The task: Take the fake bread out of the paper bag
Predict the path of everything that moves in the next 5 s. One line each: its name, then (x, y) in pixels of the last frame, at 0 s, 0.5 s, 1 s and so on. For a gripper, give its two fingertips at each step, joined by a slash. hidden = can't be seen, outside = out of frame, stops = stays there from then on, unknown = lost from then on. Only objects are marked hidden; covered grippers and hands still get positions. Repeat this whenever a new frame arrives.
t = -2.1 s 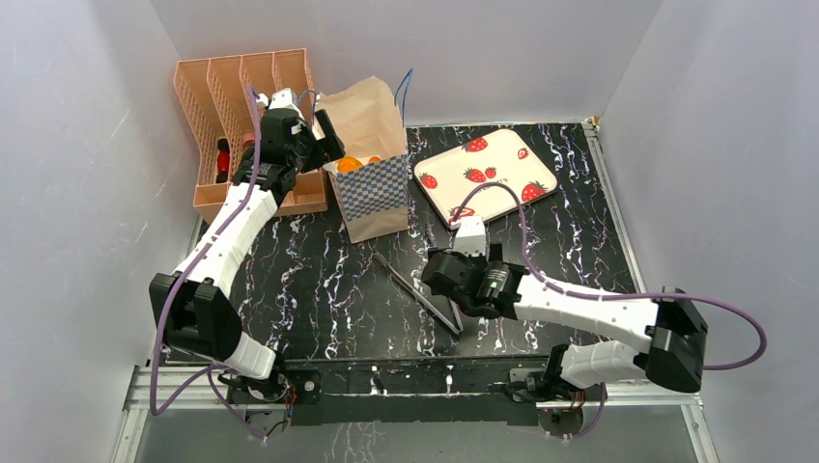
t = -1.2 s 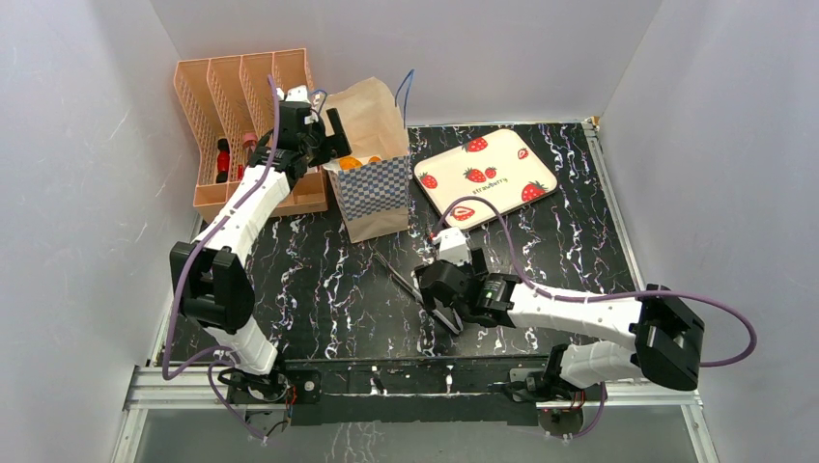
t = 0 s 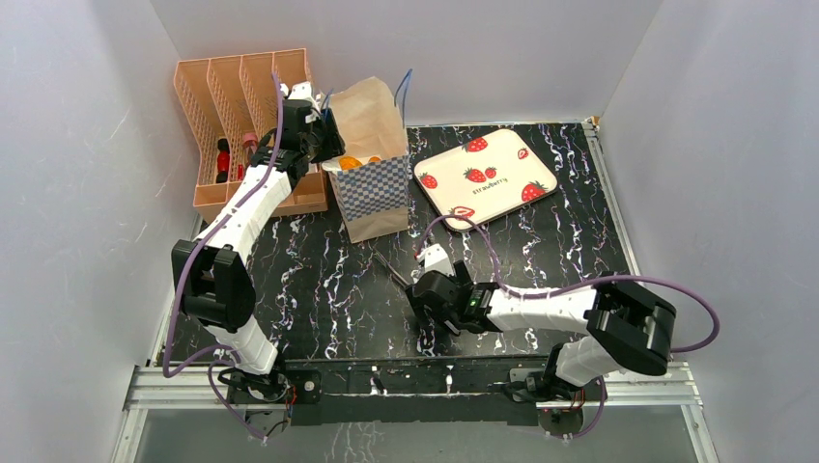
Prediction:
checkered paper bag: (367, 160) (369, 159) (372, 155) (378, 138) (383, 120) (396, 124) (397, 131) (399, 139) (399, 152) (398, 164) (398, 176)
metal tongs: (426, 295) (429, 295) (434, 293) (441, 286) (446, 275) (451, 258) (457, 237) (456, 215) (447, 216) (438, 218) (429, 219)
long fake bread loaf: (352, 168) (353, 166) (358, 160) (363, 141) (362, 121) hidden (389, 129) hidden hidden hidden (398, 178)
round fake pastry: (374, 162) (374, 162) (379, 158) (388, 152) hidden hidden hidden hidden hidden hidden (402, 141)
robot's left gripper: (325, 146)/(340, 142) (331, 144)/(338, 142) (337, 134)/(337, 134) (338, 103)/(338, 103) (361, 92)/(361, 92) (365, 83)/(365, 83) (368, 79)/(368, 79) (387, 106)/(387, 106) (389, 100)/(389, 100) (396, 114)/(396, 114) (390, 122)/(390, 122)
robot's right gripper: (421, 309)/(452, 294) (428, 301)/(441, 295) (435, 302)/(448, 297) (448, 299)/(462, 296) (453, 290)/(468, 287) (449, 269)/(465, 267) (451, 249)/(468, 247) (454, 234)/(472, 233) (458, 231)/(475, 229) (450, 235)/(467, 234) (438, 230)/(452, 231)

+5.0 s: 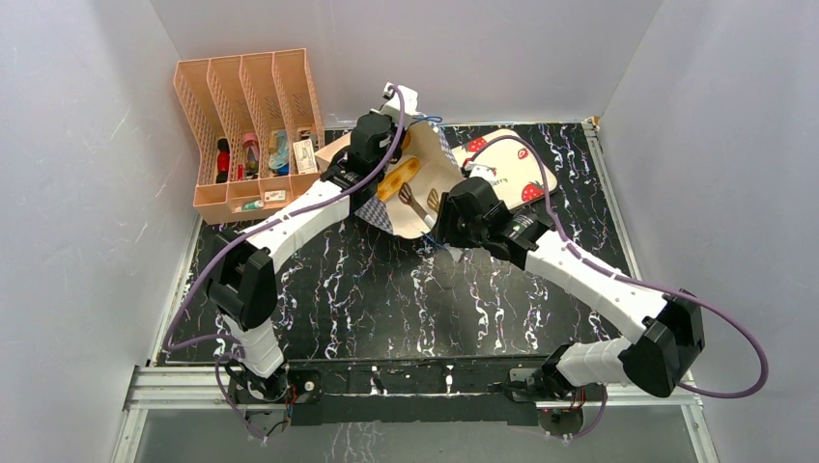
metal tongs: (430, 219) (419, 216) (412, 213) (409, 213) (408, 212) (409, 211) (411, 211) (411, 209) (407, 206) stops
robot's right gripper: (434, 232)/(448, 234) (420, 227)/(433, 233) (411, 220)/(421, 228) (408, 219)/(417, 228) (407, 218)/(415, 227) (407, 220)/(416, 229) (413, 218)/(421, 227) (408, 217)/(415, 226) stops

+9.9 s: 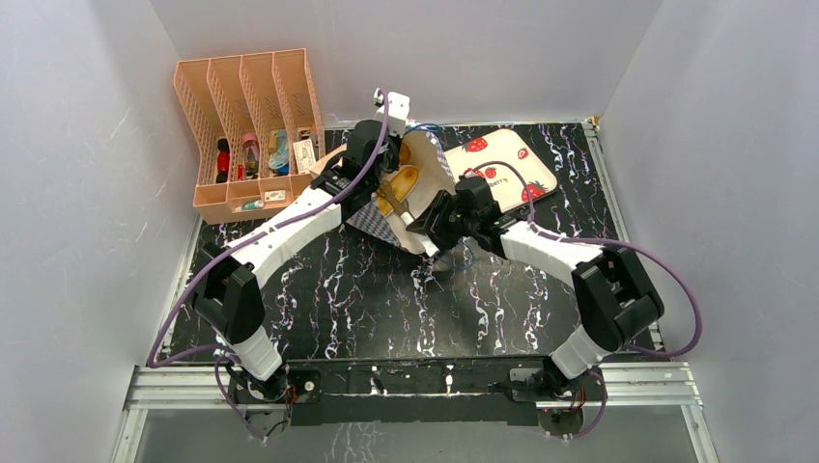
metal tongs: (407, 217) (403, 217) (410, 215) (406, 221) (399, 224) (398, 223) (403, 220) (418, 214) (442, 216) (466, 218) (477, 186)
long fake bread loaf: (397, 191) (397, 191) (391, 191) (391, 191) (391, 190) (389, 191) (393, 192) (406, 192) (428, 191) (454, 196) (475, 164)
round fake pastry: (402, 152) (401, 152) (398, 155) hidden hidden hidden hidden hidden hidden hidden (377, 152)
robot's left gripper: (391, 138)/(391, 138) (391, 139)/(391, 139) (390, 139)/(390, 139) (386, 143)/(386, 143) (388, 146)/(388, 146) (388, 150)/(388, 150) (388, 152)/(388, 152) (388, 150)/(388, 150) (385, 140)/(385, 140) (378, 138)/(378, 138) (368, 141)/(368, 141)
robot's right gripper: (410, 229)/(419, 235) (402, 227)/(411, 233) (408, 224)/(417, 231) (414, 230)/(423, 237) (405, 234)/(413, 241) (394, 228)/(405, 238) (397, 231)/(403, 236) (411, 226)/(418, 231) (434, 230)/(442, 235) (463, 238)/(472, 243) (477, 211)/(485, 218)

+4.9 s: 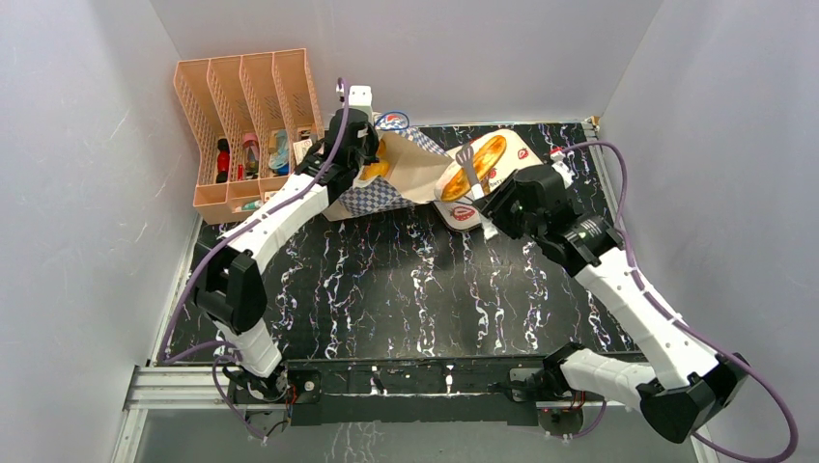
checkered paper bag: (385, 173) (383, 174) (382, 177) (381, 179) (380, 181) (379, 182) (378, 182) (376, 182) (375, 184) (376, 188) (378, 192)
metal tongs: (476, 189) (484, 164) (489, 162) (492, 162) (487, 167) (482, 166) (480, 167) (482, 167) (479, 171) (462, 189) (444, 207)
long fake bread loaf: (473, 168) (486, 137) (492, 141) (495, 148) (490, 159) (482, 155) stops
small orange bread roll: (372, 171) (371, 174) (370, 180) (370, 184) (368, 187) (367, 188) (367, 188) stops
robot's left gripper: (366, 142)/(366, 142) (360, 148)/(360, 148) (355, 152)/(355, 152) (353, 154)/(353, 154) (349, 154)/(349, 154) (348, 153)/(348, 153) (347, 154)/(347, 154) (346, 152)/(346, 152) (351, 156)/(351, 156) (354, 157)/(354, 157) (363, 156)/(363, 156)
robot's right gripper: (477, 205)/(486, 212) (482, 174)/(490, 182) (493, 161)/(500, 170) (487, 170)/(494, 179) (481, 172)/(487, 180) (477, 171)/(484, 180) (476, 175)/(484, 186) (479, 172)/(486, 181) (487, 172)/(494, 181) (481, 180)/(488, 187) (456, 212)/(464, 218)

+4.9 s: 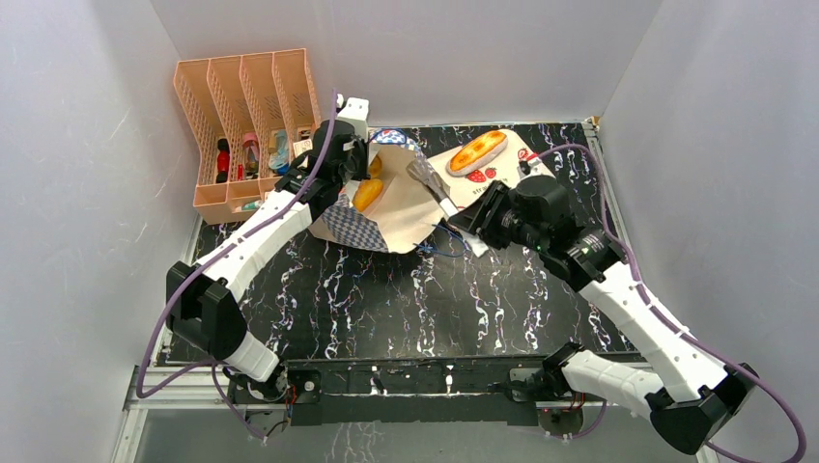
metal tongs: (447, 206) (423, 218) (403, 225) (394, 209) (386, 194) (384, 193) (381, 191) (382, 189) (385, 185) (394, 181) (396, 185)
round fake pastry: (371, 166) (372, 168) (372, 170) (372, 171) (371, 171) (371, 172) (371, 172) (373, 173) (377, 174) (386, 176) (389, 172)
robot's left gripper: (364, 156)/(364, 156) (368, 158)/(368, 158) (370, 164)/(370, 164) (369, 166)/(369, 166) (371, 167)/(371, 167) (374, 163)/(374, 163) (376, 163)/(376, 163) (374, 162)/(374, 162) (377, 162)/(377, 162) stops
robot's right gripper: (451, 221)/(459, 226) (427, 250)/(436, 255) (404, 237)/(412, 241) (390, 214)/(399, 218) (391, 199)/(401, 199) (386, 210)/(396, 208) (383, 211)/(393, 208) (387, 206)/(397, 203) (394, 205)/(404, 202) (414, 202)/(425, 200) (417, 218)/(428, 216)

